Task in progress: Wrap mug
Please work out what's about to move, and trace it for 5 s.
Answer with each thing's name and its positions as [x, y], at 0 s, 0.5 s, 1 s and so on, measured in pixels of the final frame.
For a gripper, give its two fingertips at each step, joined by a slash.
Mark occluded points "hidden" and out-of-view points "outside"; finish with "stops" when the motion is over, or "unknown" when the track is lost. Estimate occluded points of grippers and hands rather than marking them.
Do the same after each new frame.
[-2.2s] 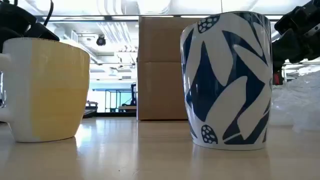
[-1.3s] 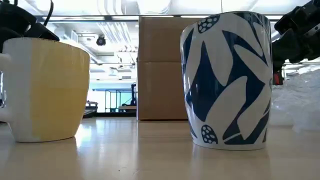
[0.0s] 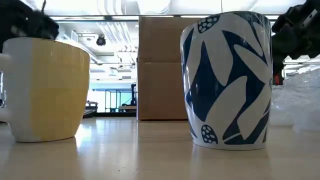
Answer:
bubble wrap sheet: [290, 100] [290, 100] [290, 100] [260, 100] [230, 100] [227, 98] [242, 96] [245, 95] [245, 96] [244, 91] [242, 85]
left gripper: [70, 46]/[65, 47] [87, 32]/[83, 34] [91, 28]/[89, 30] [103, 42]/[99, 44] [114, 55]/[110, 57] [118, 81]/[114, 82] [118, 115]/[115, 117] [117, 97]/[114, 99] [118, 85]/[115, 88] [119, 79]/[116, 81] [121, 73]/[117, 76]
right gripper: [261, 80]/[267, 81] [259, 82]/[267, 83] [255, 85]/[265, 85] [238, 76]/[248, 76] [222, 66]/[232, 66] [245, 66]/[255, 67] [296, 71]/[304, 75] [293, 61]/[296, 62] [278, 80]/[297, 75] [273, 75]/[291, 70] [269, 62]/[281, 60]

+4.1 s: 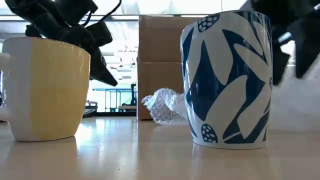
bubble wrap sheet: [245, 96] [243, 90] [241, 84] [235, 78] [209, 73] [183, 68] [178, 65] [162, 59] [153, 59] [145, 61] [133, 63]
left gripper: [118, 84]/[114, 86] [119, 78]/[116, 80] [121, 72]/[117, 75] [125, 63]/[119, 67] [138, 43]/[121, 54] [151, 23]/[123, 40] [155, 37]/[127, 41] [119, 19]/[109, 20] [98, 12]/[93, 12] [88, 12]/[83, 12] [82, 17]/[77, 17]
right gripper: [277, 85]/[299, 78] [272, 72]/[289, 68] [268, 59]/[278, 58] [258, 46]/[263, 47] [222, 30]/[227, 31] [186, 14]/[191, 14] [177, 6]/[182, 7] [205, 14]/[210, 15] [214, 31]/[219, 32] [215, 45]/[220, 46] [215, 50]/[220, 51]

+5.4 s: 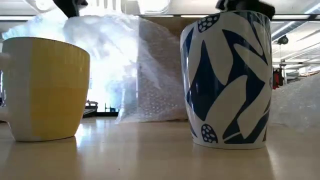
bubble wrap sheet: [122, 65] [117, 64] [112, 63] [109, 64] [116, 73] [124, 83] [130, 89] [129, 86] [122, 86] [108, 80] [107, 75]
left gripper: [78, 21]/[73, 21] outside outside outside outside outside outside [69, 32]/[41, 27] [37, 61]/[18, 58] [5, 27]/[1, 27] [2, 40]/[0, 41]
right gripper: [215, 55]/[220, 56] [213, 56]/[218, 57] [211, 57]/[216, 58] [210, 59]/[215, 60] [212, 67]/[217, 69] [214, 76]/[219, 77] [214, 81]/[219, 82] [206, 76]/[212, 76] [205, 77]/[210, 77] [216, 71]/[221, 72] [209, 56]/[215, 57]

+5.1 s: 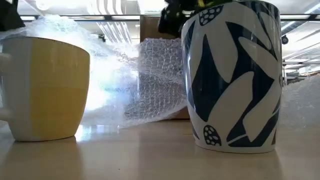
yellow and white mug: [45, 89] [45, 89] [45, 89] [45, 89] [45, 89] [49, 88] [62, 47] [85, 4] [84, 6] [88, 25] [106, 96]
bubble wrap sheet: [107, 74] [111, 91] [114, 98] [115, 98] [115, 98] [114, 98] [108, 86] [102, 71] [104, 87] [105, 101] [107, 107]
left gripper: [2, 45]/[0, 46] [19, 81]/[13, 81] [31, 80]/[14, 80] [42, 45]/[29, 43] [36, 54]/[21, 53] [15, 69]/[6, 69] [4, 73]/[0, 73] [3, 71]/[0, 71] outside outside outside
right gripper: [207, 53]/[213, 53] [224, 88]/[230, 88] [236, 89]/[251, 89] [224, 51]/[243, 53] [135, 30]/[149, 41] [87, 47]/[101, 58] [93, 25]/[109, 30] outside outside outside [118, 71]/[126, 72]

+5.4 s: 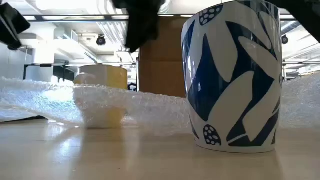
bubble wrap sheet: [107, 107] [107, 107] [107, 107] [110, 114] [108, 112] [106, 111] [106, 110] [101, 94] [97, 90] [96, 92] [94, 94]
left gripper: [21, 48]/[13, 48] [28, 50]/[23, 51] [30, 57]/[26, 60] [48, 64]/[43, 65] [47, 67]/[42, 69] [46, 69]/[41, 72] [46, 67]/[42, 71] [48, 63]/[44, 66] [62, 48]/[58, 50] [77, 56]/[73, 58] [92, 64]/[87, 66]
right gripper: [126, 47]/[132, 53] [202, 55]/[218, 57] [220, 98]/[238, 98] [220, 93]/[227, 93] [221, 74]/[233, 74] [222, 68]/[236, 68] [206, 92]/[213, 92] [140, 49]/[144, 50] [106, 48]/[112, 50] [113, 48]/[119, 50] [121, 48]/[127, 50]

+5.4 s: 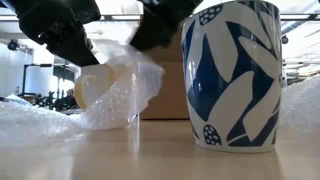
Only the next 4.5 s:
yellow and white mug: [103, 96] [106, 96] [109, 96] [111, 96] [113, 96] [112, 96] [110, 96] [111, 96] stops
left gripper: [104, 70]/[99, 73] [104, 71]/[99, 73] [104, 71]/[99, 73] [104, 71]/[99, 74] [109, 51]/[89, 56] [105, 47]/[83, 55] [101, 63]/[90, 69] [99, 64]/[92, 67] [96, 61]/[92, 62] [109, 69]/[102, 72]
right gripper: [127, 48]/[133, 51] [125, 53]/[131, 56] [122, 59]/[129, 62] [120, 65]/[127, 67] [118, 64]/[124, 67] [114, 63]/[120, 65] [111, 55]/[117, 57] [112, 58]/[118, 60] [113, 69]/[119, 71] [113, 69]/[119, 71]

